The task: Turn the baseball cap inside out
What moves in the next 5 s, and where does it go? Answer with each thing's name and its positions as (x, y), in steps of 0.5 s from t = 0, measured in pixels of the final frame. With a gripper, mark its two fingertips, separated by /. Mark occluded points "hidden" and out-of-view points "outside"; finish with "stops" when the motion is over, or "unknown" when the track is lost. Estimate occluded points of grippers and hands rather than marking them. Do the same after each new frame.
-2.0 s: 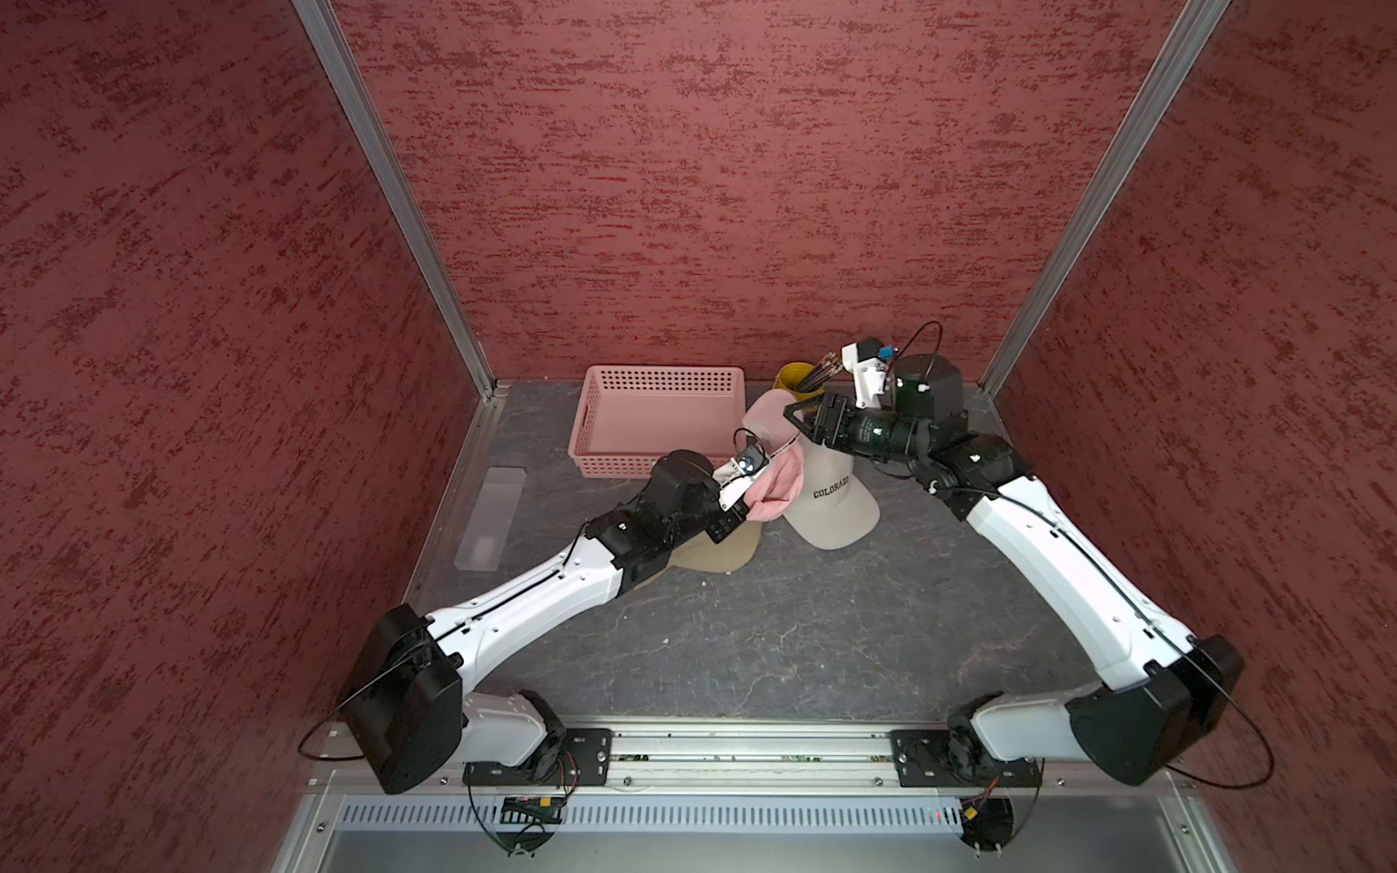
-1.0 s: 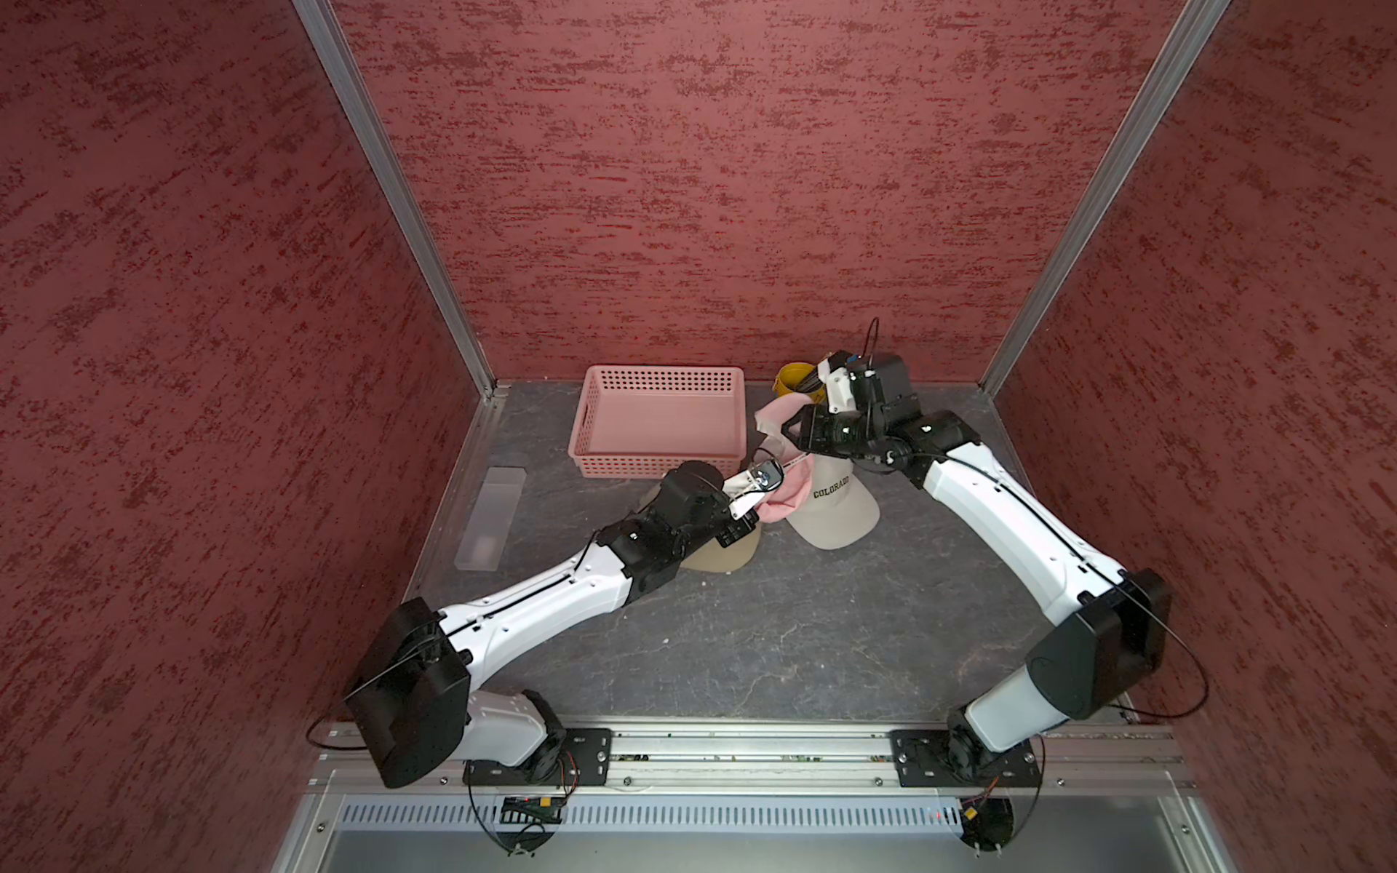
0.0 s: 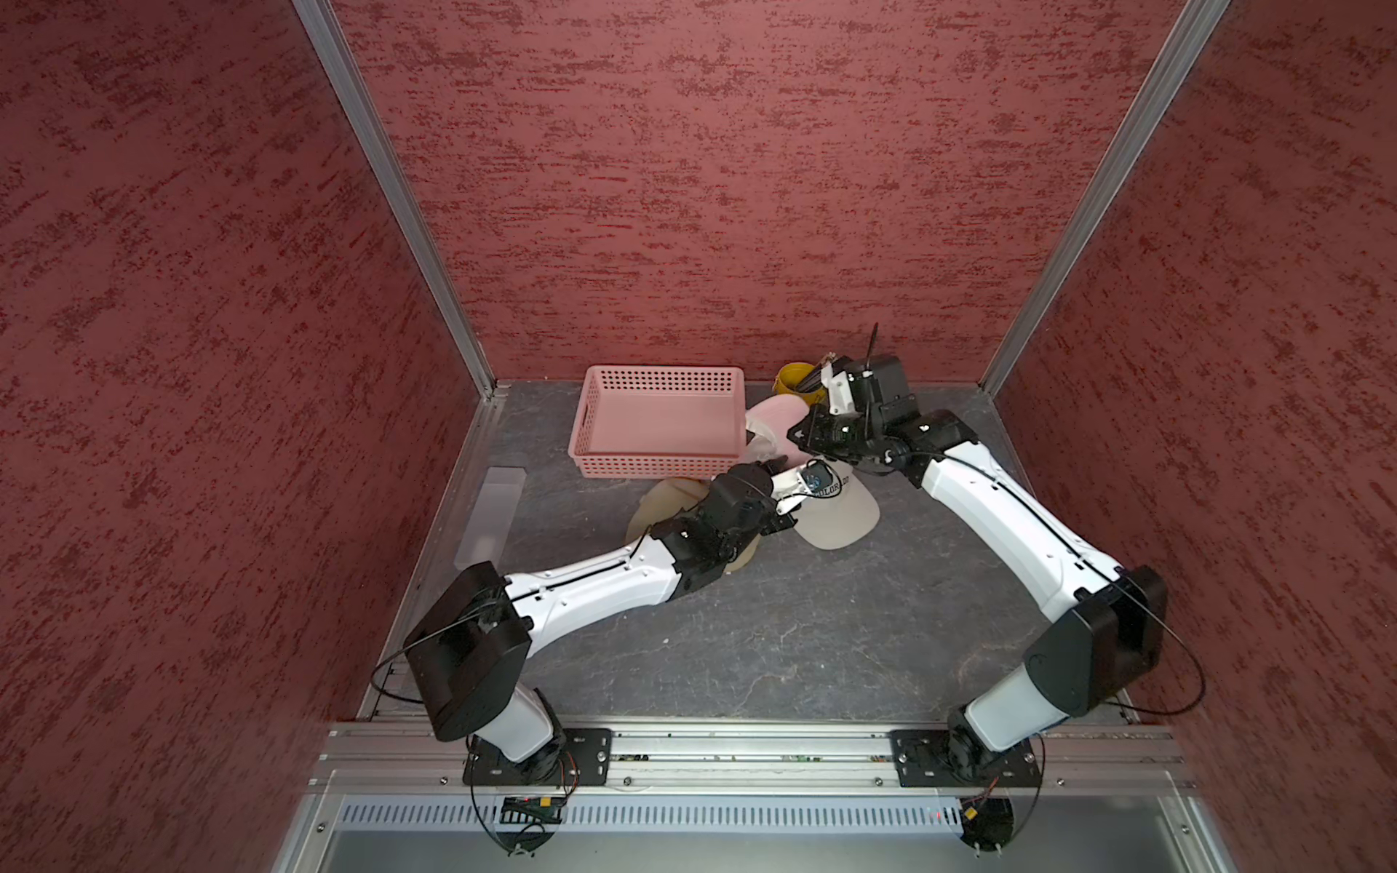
pink baseball cap: (779, 445) (775, 454) (744, 456) (729, 454) (694, 419) (694, 403) (683, 399) (679, 412) (686, 420) (719, 437) (729, 461)
robot's left gripper: (786, 459)/(798, 478) (775, 459)/(777, 462) (704, 422)/(707, 424) (703, 420)/(706, 422) (650, 388)/(653, 389) (651, 368)/(652, 369) (639, 359)/(641, 357) (652, 378)/(655, 376) (668, 395)/(670, 393) (659, 429)/(681, 414) (654, 426)/(690, 450)
robot's right gripper: (788, 435)/(791, 436) (786, 420)/(807, 429) (776, 434)/(793, 440) (753, 445)/(755, 445) (768, 436)/(771, 438) (726, 451)/(736, 449) (781, 419)/(806, 405) (709, 459)/(736, 425) (695, 448)/(713, 425) (726, 427)/(731, 423) (742, 459)/(744, 455)

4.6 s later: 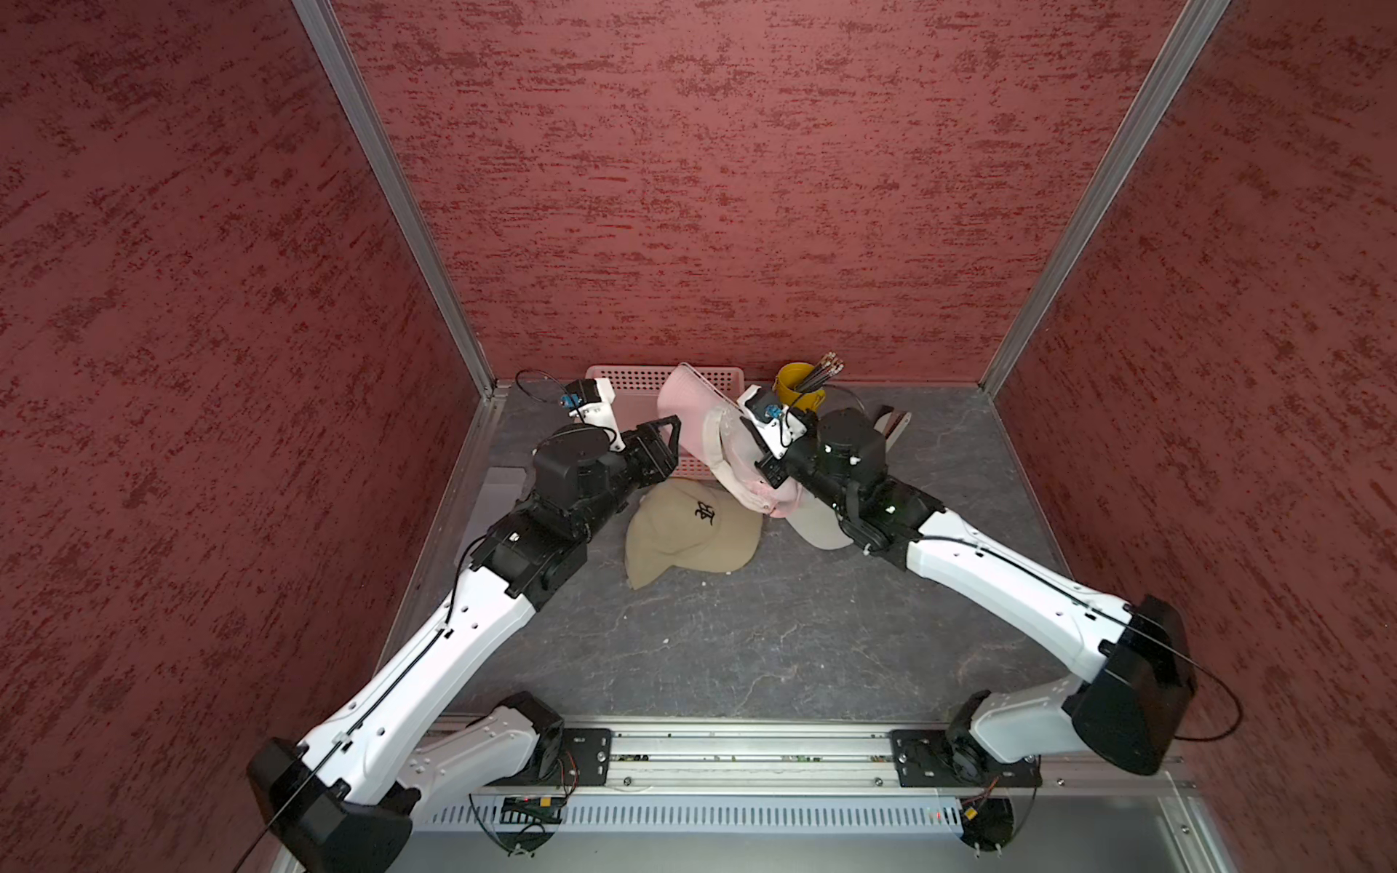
pink baseball cap: (727, 441) (730, 467) (733, 492) (738, 513) (751, 498) (749, 504) (738, 491) (734, 478) (709, 491) (709, 509) (718, 515)
robot's left gripper: (654, 431)/(680, 422) (658, 424)/(692, 452) (682, 446)/(699, 473) (710, 492)/(711, 495) (718, 486)/(720, 489) (720, 494)/(722, 497) (717, 478)/(719, 481) (727, 476)/(730, 479) (671, 467)/(673, 470) (691, 502)/(692, 505) (692, 497)/(693, 500)
robot's right gripper: (741, 421)/(745, 417) (739, 468)/(741, 463) (736, 477)/(737, 471) (735, 466)/(746, 442) (794, 435)/(816, 415) (805, 436)/(833, 417) (767, 447)/(771, 443) (709, 440)/(724, 431) (758, 451)/(781, 429) (796, 464)/(814, 451) (792, 485)/(802, 470)

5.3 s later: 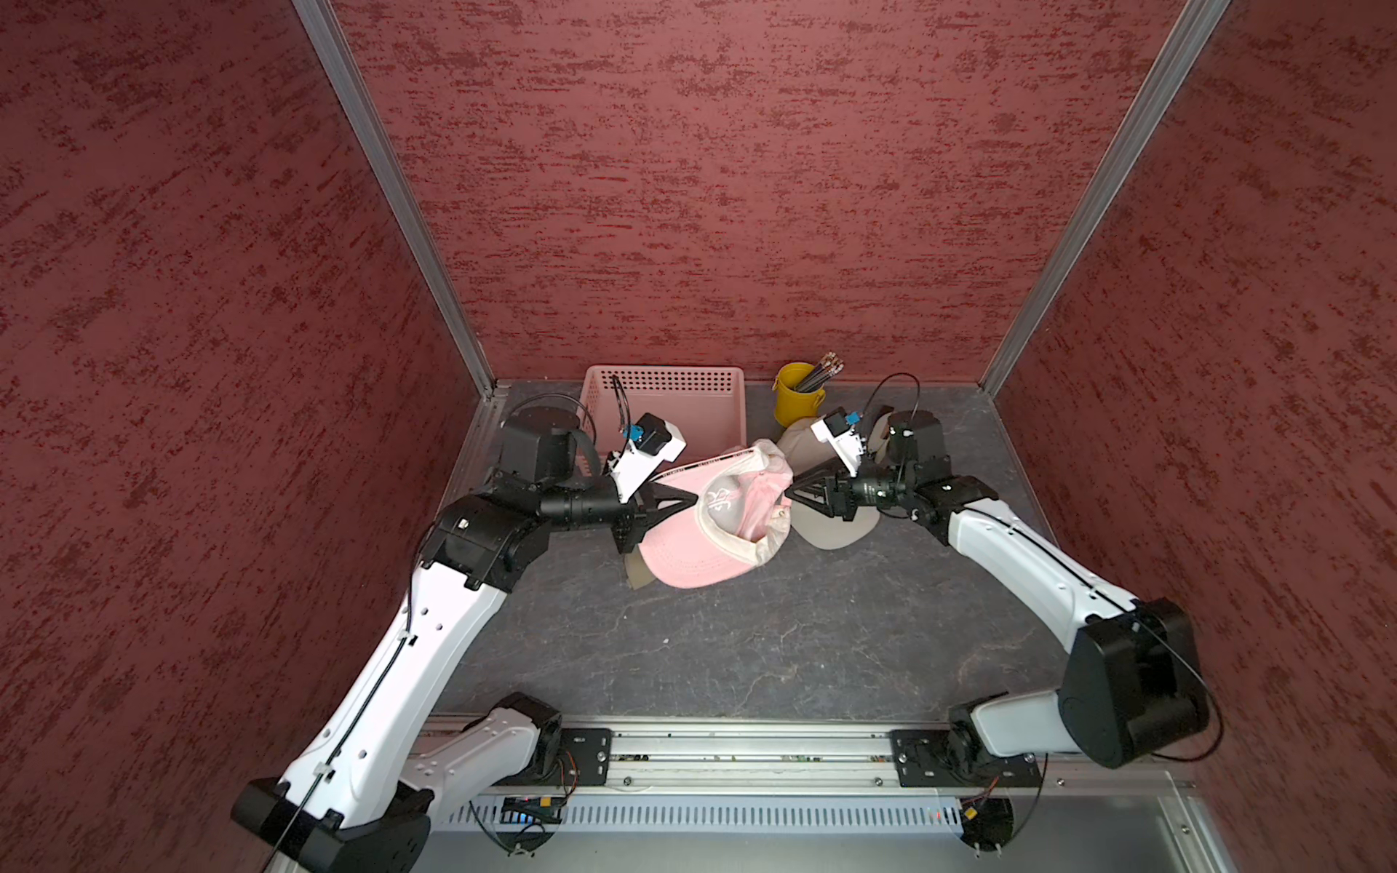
pink baseball cap: (718, 515) (719, 498) (728, 468) (744, 476) (733, 454) (728, 455) (722, 456) (719, 458) (722, 464) (725, 469) (730, 458)
robot's left gripper: (694, 495)/(695, 498) (683, 483)/(684, 486) (674, 457)/(677, 459) (702, 468)/(704, 470) (701, 443)/(704, 445) (731, 462)/(734, 464) (686, 433)/(689, 434) (698, 448)/(701, 449) (700, 458)/(703, 458) (706, 457)/(709, 458) (721, 461)/(723, 462)
robot's right gripper: (783, 493)/(789, 484) (799, 468)/(800, 468) (827, 458)/(828, 458) (812, 454)/(822, 452) (790, 458)/(790, 458) (755, 403)/(756, 402) (740, 431)/(752, 427) (724, 452)/(727, 448) (698, 484)/(704, 471) (714, 448)/(726, 432) (761, 369)/(778, 367)

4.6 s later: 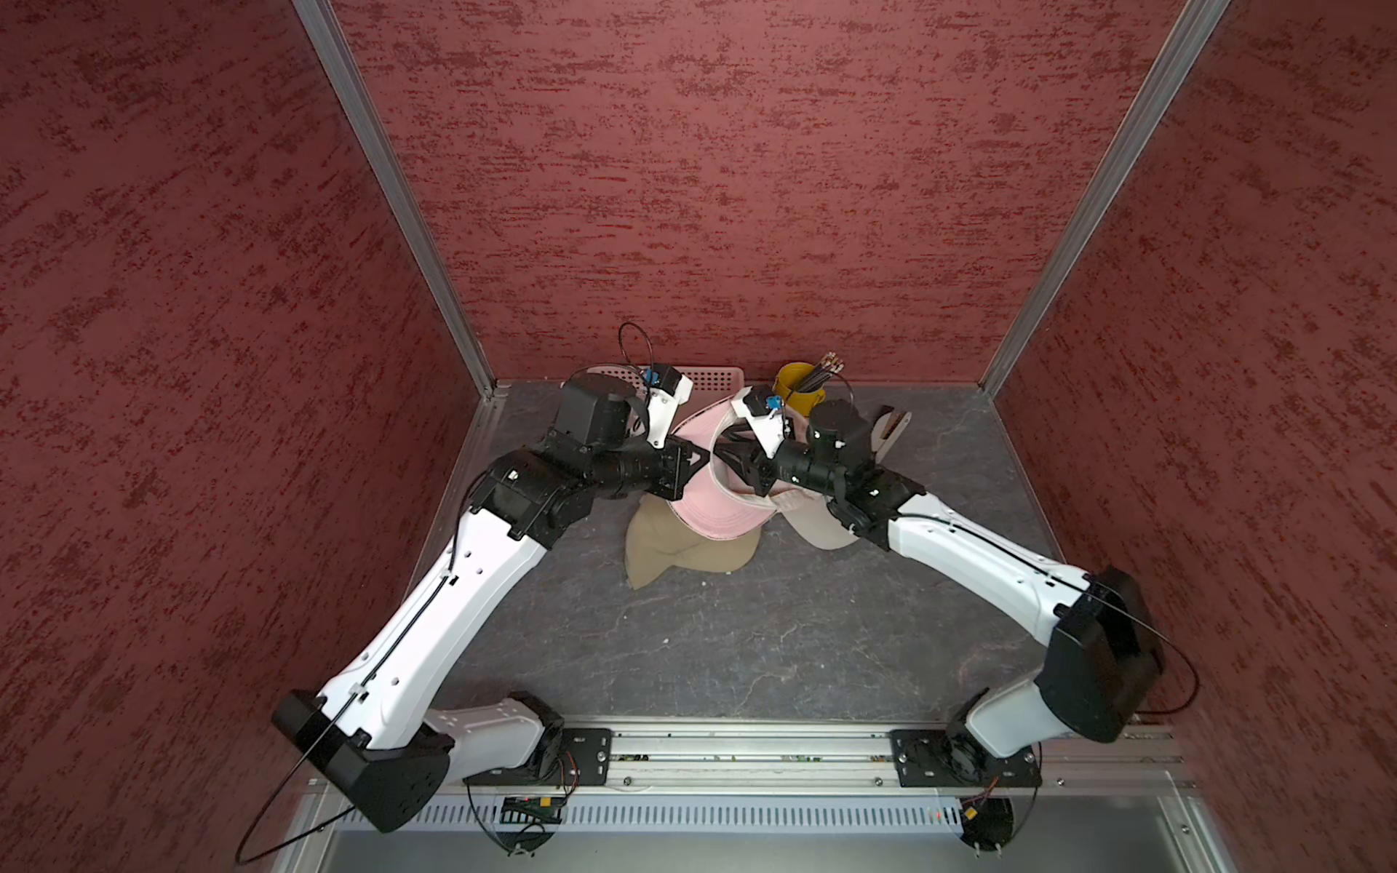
pink baseball cap: (725, 469) (730, 456) (731, 456) (728, 471) (726, 477) (737, 476) (757, 469) (738, 448) (731, 454) (744, 465) (738, 451)
robot's right gripper: (714, 444)/(725, 431) (762, 371)/(779, 370) (761, 426)/(780, 413) (733, 483)/(734, 480) (726, 528)/(726, 527) (741, 431)/(743, 428) (775, 386)/(777, 385) (776, 410)/(783, 409) (766, 429)/(766, 429) (731, 414)/(731, 413) (783, 372)/(783, 372)

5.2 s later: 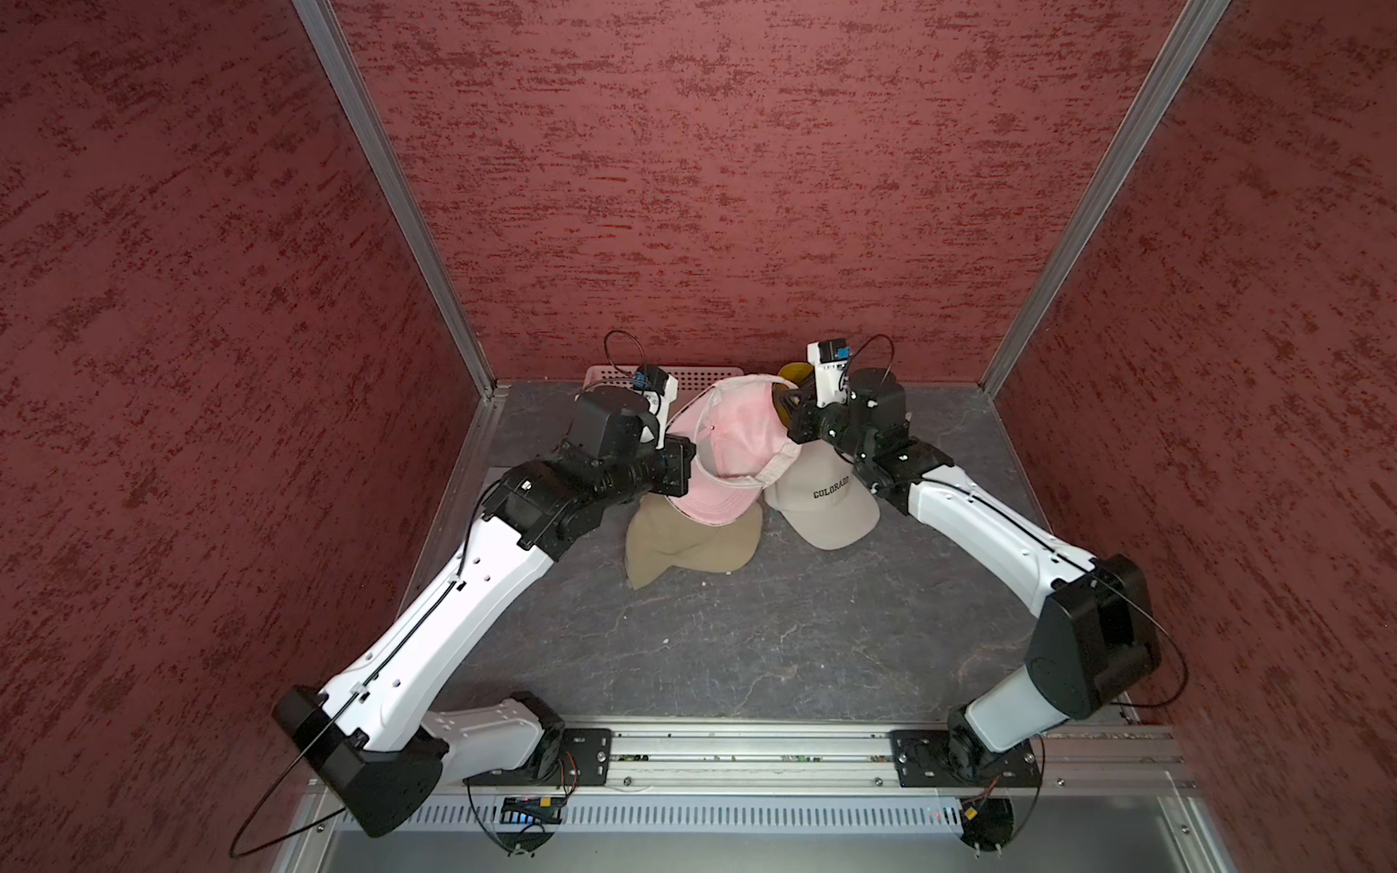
pink baseball cap: (731, 443) (721, 453) (718, 446) (720, 447) (726, 458) (721, 443) (725, 429) (733, 425) (763, 437) (839, 429) (901, 419)
robot's left gripper: (692, 449)/(695, 450) (689, 451)/(692, 451) (687, 448)/(690, 449) (696, 440)/(699, 440) (690, 450)/(693, 451) (684, 436)/(687, 437) (698, 433)/(701, 432) (704, 424)/(707, 423) (686, 415)/(735, 402) (638, 399)/(694, 391) (648, 420)/(702, 414)
robot's right gripper: (781, 394)/(782, 394) (747, 440)/(747, 440) (745, 440)/(745, 439) (729, 466)/(729, 465) (736, 519)/(736, 518) (740, 460)/(750, 433) (702, 505)/(718, 459) (703, 464)/(705, 459) (753, 443)/(756, 440) (884, 397)/(888, 397) (950, 426)/(954, 428)

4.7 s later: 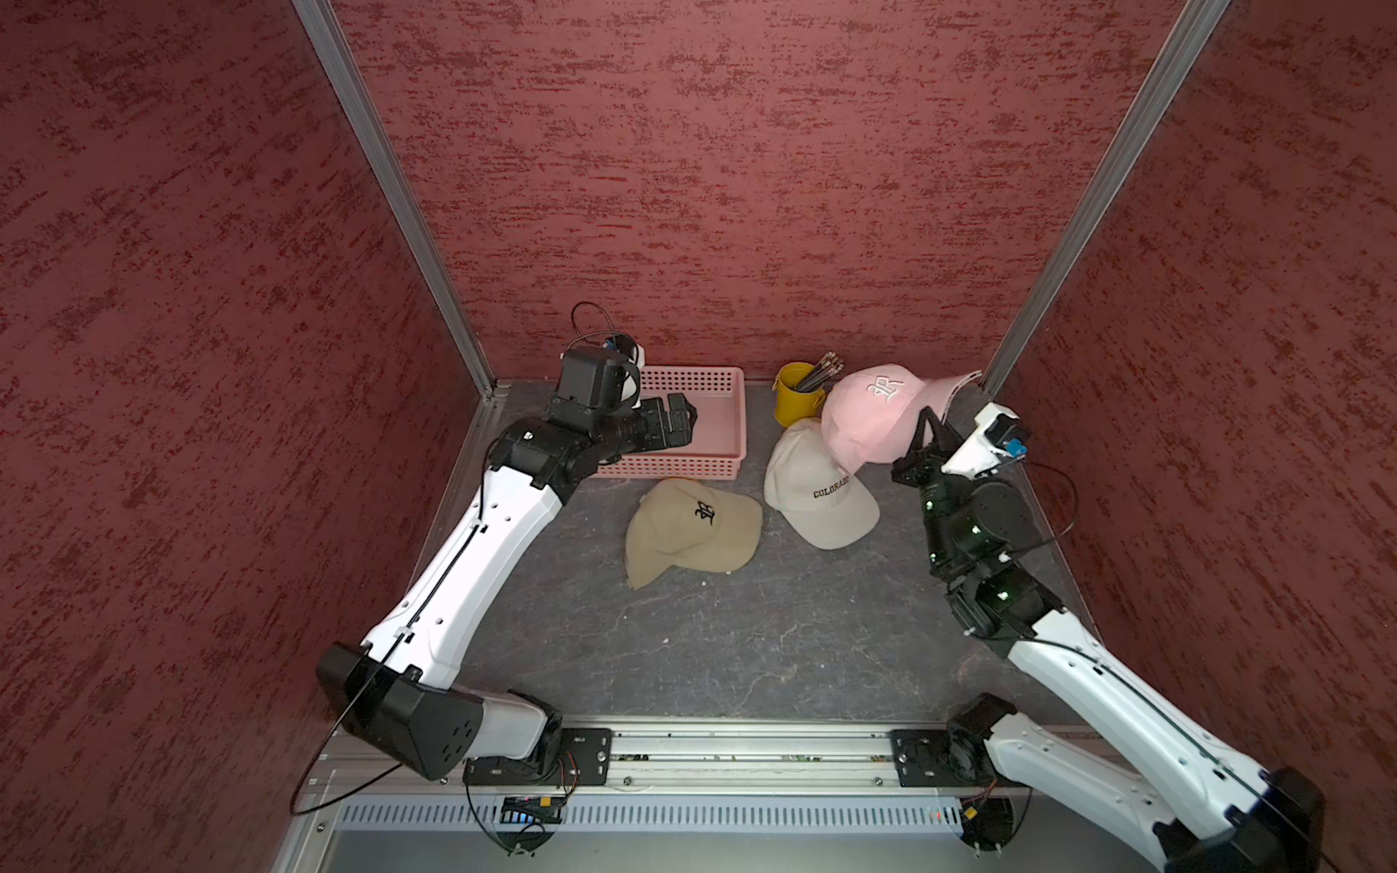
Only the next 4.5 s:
pink baseball cap: (886, 415) (915, 423) (943, 432) (932, 451) (923, 474) (915, 498) stops
robot's left gripper: (640, 421)/(695, 414) (651, 422)/(705, 416) (656, 428)/(708, 423) (654, 432)/(705, 427) (670, 432)/(723, 435) (675, 421)/(728, 435) (506, 453)/(559, 432) (497, 499)/(549, 481) (523, 495)/(575, 488) (562, 490)/(610, 493)
robot's right gripper: (924, 411)/(927, 412) (998, 438)/(1000, 440) (984, 448)/(986, 450) (980, 457)/(992, 474) (980, 429)/(1003, 452) (905, 474)/(943, 493) (915, 474)/(966, 485) (894, 501)/(944, 506) stops

